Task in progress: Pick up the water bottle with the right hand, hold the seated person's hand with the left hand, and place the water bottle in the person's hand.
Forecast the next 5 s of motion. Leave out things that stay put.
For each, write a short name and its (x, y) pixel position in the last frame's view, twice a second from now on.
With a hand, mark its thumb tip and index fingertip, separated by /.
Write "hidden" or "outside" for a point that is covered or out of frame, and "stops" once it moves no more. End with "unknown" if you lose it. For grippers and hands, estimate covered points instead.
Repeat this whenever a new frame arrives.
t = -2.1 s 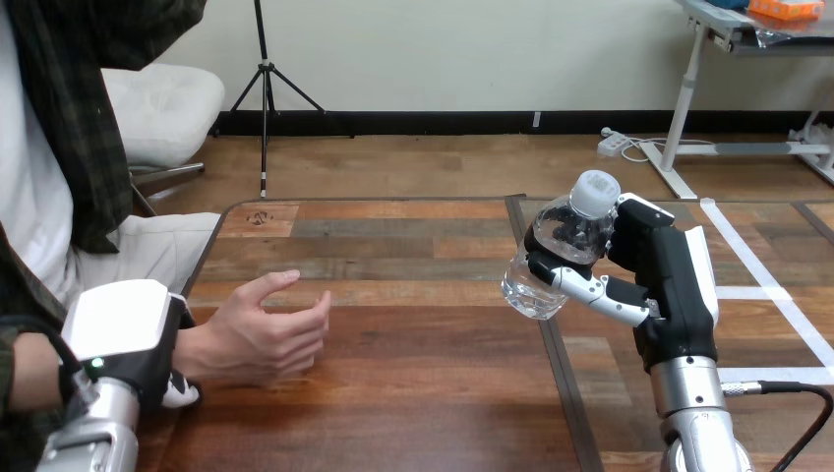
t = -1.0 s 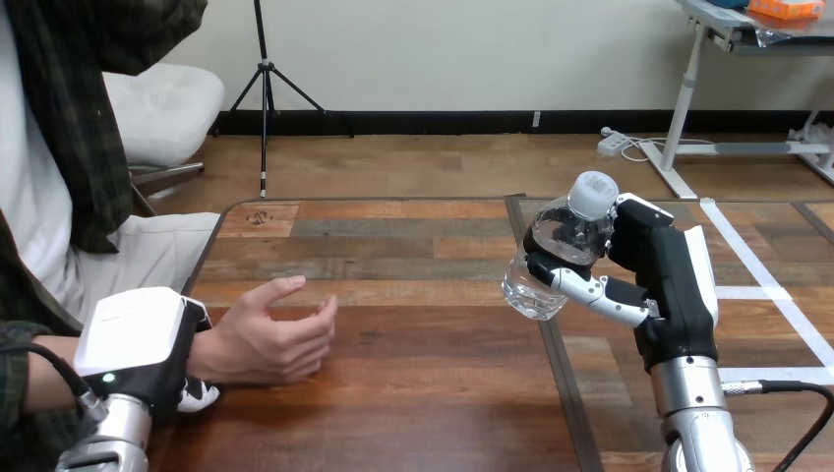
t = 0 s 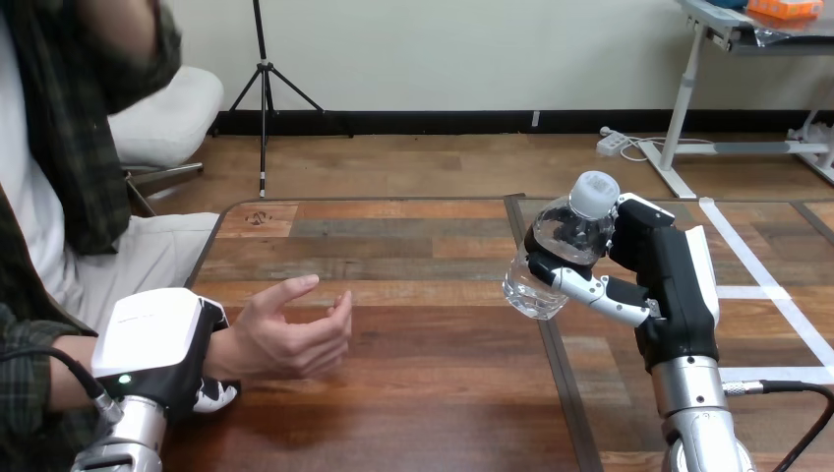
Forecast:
clear water bottle with black band: (559, 248) (559, 248) (559, 248) (556, 245) (539, 224) (525, 208) (515, 201) (506, 193) (501, 199) (494, 212) (491, 223)
left robot hand: (238, 390)/(222, 343) (242, 388)/(224, 341) (246, 387)/(226, 340) (251, 387)/(229, 339) (267, 383)/(244, 333) (287, 382)/(262, 331) (311, 385)/(286, 332) (335, 389)/(310, 334) (350, 389)/(325, 333) stops
right robot hand: (529, 259)/(540, 228) (529, 259)/(540, 228) (527, 259)/(538, 228) (524, 258)/(535, 226) (509, 240)/(518, 206) (495, 226)/(503, 191) (485, 222)/(492, 185) (474, 218)/(481, 180) (469, 225)/(475, 186) (463, 239)/(469, 198) (458, 250)/(465, 209)
human hand on the left: outside (151, 16)/(185, 4) (225, 93)/(248, 82) (289, 180)/(316, 171) (299, 204)/(325, 189) (304, 218)/(328, 198) stops
human hand on the right: (318, 279)/(349, 292) (318, 273)/(350, 285) (320, 270)/(351, 282) (321, 269)/(352, 280) (332, 262)/(368, 276) (348, 257)/(393, 278) (372, 254)/(430, 287) (396, 250)/(468, 297) (407, 245)/(487, 294) (411, 241)/(496, 291) (410, 239)/(496, 292)

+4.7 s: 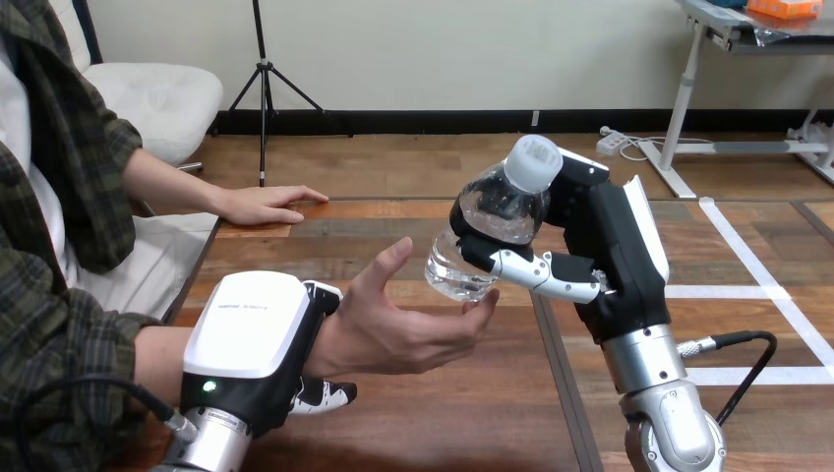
clear water bottle with black band: (491, 219) (490, 226) (486, 233) (477, 246) (462, 270) (443, 300) (426, 323) (412, 339) (407, 345) (404, 348) (402, 350)
left robot hand: (356, 391)/(332, 335) (352, 392)/(330, 336) (352, 392)/(330, 336) (354, 391)/(332, 336) (354, 392)/(333, 337) (351, 395)/(334, 337) (348, 399)/(335, 342) (344, 403)/(336, 347) stops
right robot hand: (460, 246)/(467, 205) (457, 252)/(464, 211) (455, 262)/(459, 219) (447, 279)/(449, 234) (435, 306)/(433, 256) (417, 337)/(414, 277) (401, 363)/(397, 294) (387, 384)/(383, 307) (381, 391)/(377, 311) (378, 394)/(375, 313) (376, 397)/(372, 314)
human hand on the right: (410, 240)/(496, 291) (409, 239)/(496, 293) (414, 235)/(501, 296) (413, 239)/(501, 308) (406, 261)/(494, 333) (393, 295)/(480, 361) (378, 324)/(464, 383) (362, 343)/(447, 399) (358, 346)/(440, 405) (356, 349)/(437, 408) (354, 350)/(434, 410)

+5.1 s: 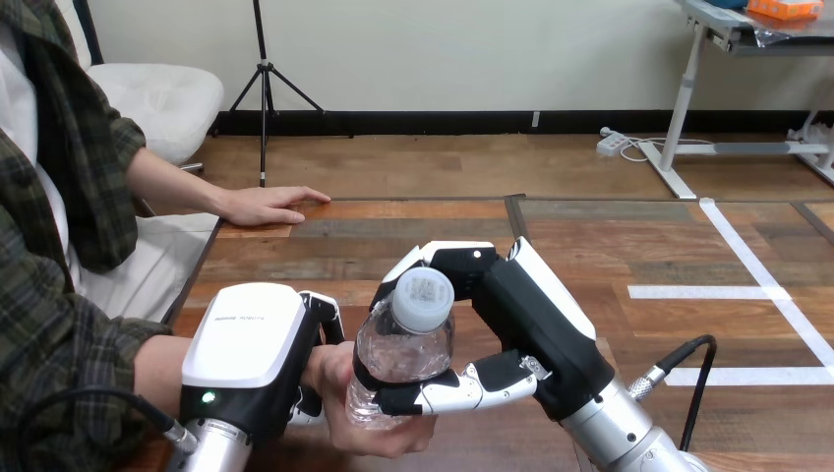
clear water bottle with black band: (401, 351) (399, 343) (399, 335) (400, 327) (397, 319) (395, 313) (400, 319) (411, 324) (424, 314) (436, 293) (442, 268)
left robot hand: (343, 407)/(336, 351) (341, 407)/(334, 349) (341, 407)/(333, 348) (341, 407)/(332, 347) (341, 407)/(330, 348) (343, 411)/(345, 314) (349, 420)/(355, 275) (362, 425)/(362, 255) (385, 430)/(375, 252) (414, 424)/(388, 247) (432, 387)/(390, 231)
right robot hand: (375, 398)/(371, 314) (374, 415)/(358, 305) (373, 416)/(364, 268) (373, 418)/(370, 231) (374, 418)/(376, 208) (373, 415)/(378, 206) (374, 414)/(379, 205) (382, 391)/(398, 193) (415, 339)/(442, 164) (454, 289)/(485, 140) (486, 262)/(508, 138)
human hand on the right: (353, 351)/(434, 411) (349, 349)/(430, 398) (349, 345)/(430, 388) (349, 340)/(430, 379) (348, 337)/(429, 370) (347, 334)/(428, 365) (354, 340)/(433, 368) (363, 346)/(439, 386) (381, 341)/(450, 376) (400, 325)/(461, 350) (413, 302)/(464, 321)

